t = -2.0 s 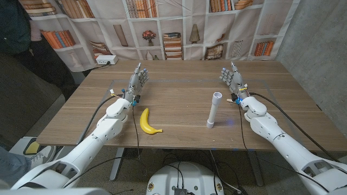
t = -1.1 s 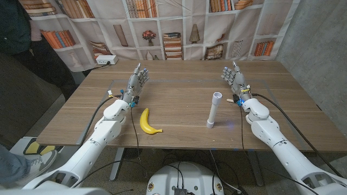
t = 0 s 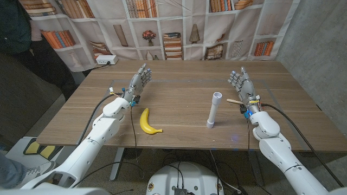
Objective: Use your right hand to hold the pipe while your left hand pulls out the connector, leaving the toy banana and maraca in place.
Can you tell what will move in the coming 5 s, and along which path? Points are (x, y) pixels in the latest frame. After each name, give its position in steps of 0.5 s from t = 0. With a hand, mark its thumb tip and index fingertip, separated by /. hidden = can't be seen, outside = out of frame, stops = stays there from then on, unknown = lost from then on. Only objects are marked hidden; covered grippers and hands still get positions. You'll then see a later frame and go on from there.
left robot hand: (145, 64)/(149, 69) (149, 63)/(152, 68) (150, 63)/(153, 68) (153, 63)/(157, 67) (157, 63)/(159, 66) (159, 63)/(161, 66) (162, 61)/(164, 65) (166, 58)/(168, 61) stops
right robot hand: (242, 67)/(233, 72) (246, 73)/(236, 76) (247, 79)/(237, 81) (247, 83)/(236, 84) (243, 89)/(233, 89) (238, 95)/(229, 94) (235, 99)/(228, 96) (232, 99)/(227, 98) (227, 102)/(223, 100) (221, 108)/(222, 102) (215, 115)/(222, 103)

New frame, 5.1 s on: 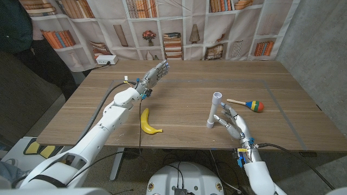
white pipe: (213, 115) (213, 115) (213, 115) (213, 115) (213, 115) (213, 115) (214, 115) (216, 115) (217, 113) (219, 109) (218, 105)
white pipe connector: (217, 98) (217, 98) (217, 98) (217, 98) (217, 98) (217, 98) (217, 99) (217, 102) (217, 98) (218, 93) (216, 88)
left robot hand: (165, 60)/(168, 63) (164, 60)/(166, 63) (163, 61)/(165, 63) (161, 61)/(163, 64) (159, 61)/(162, 64) (159, 60)/(161, 63) (158, 60)/(161, 63) (158, 60)/(160, 63) (157, 60)/(160, 63) (157, 61)/(159, 63) (161, 65)/(161, 62)
right robot hand: (214, 116)/(222, 103) (211, 116)/(220, 105) (208, 116)/(219, 106) (206, 114)/(218, 105) (206, 112)/(213, 103) (206, 111)/(208, 103) (207, 110)/(207, 105) (207, 109)/(206, 106) (209, 107)/(208, 103) (210, 103)/(209, 100) (208, 100)/(208, 97)

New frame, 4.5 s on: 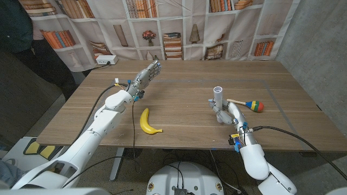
white pipe: (219, 109) (218, 105) (216, 101) (215, 99) (213, 97) (213, 96) (213, 96) (212, 97) (210, 98) (208, 98) (207, 99)
white pipe connector: (218, 93) (216, 88) (214, 84) (212, 83) (211, 81) (210, 81) (209, 80) (208, 81) (207, 81) stops
left robot hand: (157, 61)/(159, 63) (161, 65)/(161, 62) (165, 68)/(162, 61) (168, 67)/(165, 56) (170, 65)/(168, 51) (175, 66)/(173, 49) (179, 70)/(179, 51) (183, 74)/(186, 53) (187, 76)/(193, 55) (190, 78)/(199, 58) (193, 80)/(205, 62)
right robot hand: (210, 103)/(209, 100) (208, 100)/(208, 97) (207, 97)/(206, 94) (206, 96)/(205, 93) (205, 94)/(205, 92) (205, 94)/(204, 91) (205, 94)/(204, 91) (204, 95)/(203, 91) (202, 95)/(201, 92) (200, 95)/(199, 93) (199, 96)/(198, 93)

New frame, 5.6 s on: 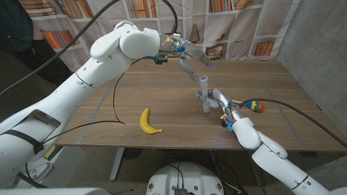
white pipe: (205, 99) (206, 99) (207, 98) (208, 98) (209, 99) (210, 99) (212, 98) (213, 98) (214, 97) (214, 94) (216, 91)
white pipe connector: (204, 82) (205, 81) (206, 81) (207, 81) (207, 81) (208, 80) (208, 80) (209, 79) (210, 77) (210, 74) (209, 71)
left robot hand: (196, 82)/(212, 67) (199, 84)/(214, 70) (201, 85)/(217, 74) (203, 86)/(219, 78) (204, 87)/(218, 81) (205, 86)/(215, 83) (206, 85)/(215, 83) (206, 83)/(216, 82) (206, 81)/(217, 80) (206, 78)/(217, 77) (206, 75)/(216, 73)
right robot hand: (197, 96)/(196, 93) (198, 96)/(197, 93) (199, 96)/(198, 93) (200, 95)/(198, 93) (201, 95)/(200, 93) (201, 95)/(201, 93) (203, 96)/(202, 93) (205, 97)/(204, 94) (205, 97)/(205, 95) (206, 96)/(205, 97) (208, 95)/(207, 98)

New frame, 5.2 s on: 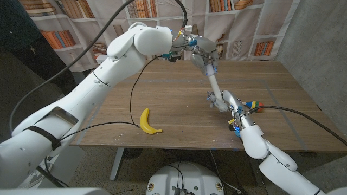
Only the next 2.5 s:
white pipe connector: (209, 70) (208, 67) (203, 59) (202, 56) (202, 54) (202, 53)
left robot hand: (205, 74)/(216, 71) (205, 73)/(215, 70) (201, 65)/(211, 62) (199, 61)/(210, 59) (199, 60)/(209, 58) (198, 58)/(209, 57)

